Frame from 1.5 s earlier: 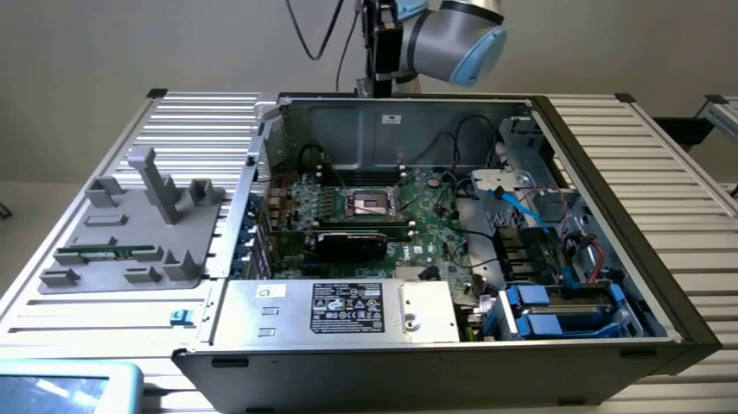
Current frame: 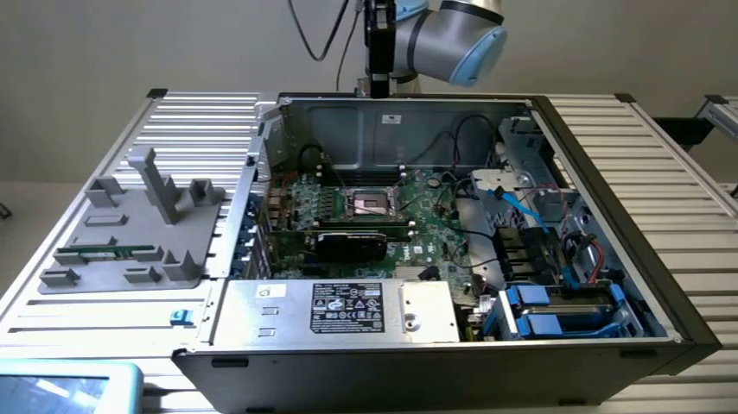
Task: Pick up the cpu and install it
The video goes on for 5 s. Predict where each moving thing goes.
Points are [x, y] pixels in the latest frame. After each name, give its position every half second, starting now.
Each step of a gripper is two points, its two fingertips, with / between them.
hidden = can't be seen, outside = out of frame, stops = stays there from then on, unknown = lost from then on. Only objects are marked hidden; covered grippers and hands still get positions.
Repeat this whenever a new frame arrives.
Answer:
silver square CPU chip: [374, 86] [374, 87] [374, 93] [376, 99] [378, 106] [378, 111] [377, 117] [377, 122] [376, 128] [376, 133] [375, 140]
black two-finger gripper: [376, 79]/[379, 97] [376, 80]/[379, 98] [377, 85]/[380, 102] [378, 91]/[381, 108] [379, 98]/[383, 115] [378, 103]/[382, 121] [377, 109]/[381, 127] [376, 114]/[381, 132] [374, 120]/[380, 138] [374, 125]/[379, 144] [374, 132]/[378, 150]

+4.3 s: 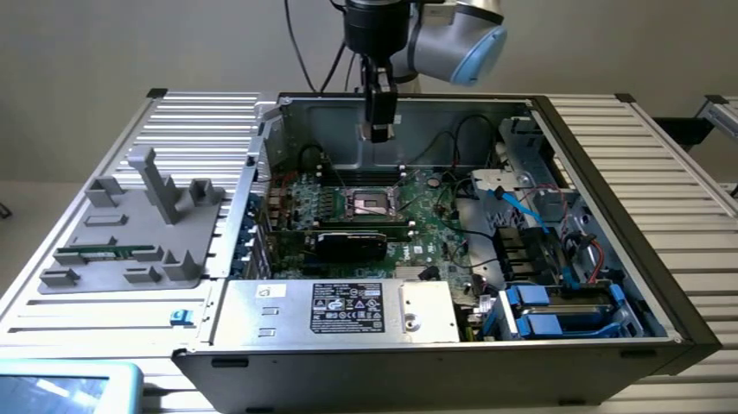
silver square CPU chip: [376, 131] [376, 137] [375, 144] [374, 149] [372, 154] [371, 159] [370, 165] [369, 170] [369, 176] [369, 182] [369, 187]
black two-finger gripper: [374, 123]/[379, 141] [374, 129]/[378, 147] [374, 136]/[377, 154] [372, 141]/[375, 159] [371, 146]/[373, 164] [371, 151]/[373, 169] [370, 157]/[373, 174] [370, 162]/[372, 180] [370, 168]/[372, 186] [370, 174]/[372, 192] [370, 179]/[372, 198]

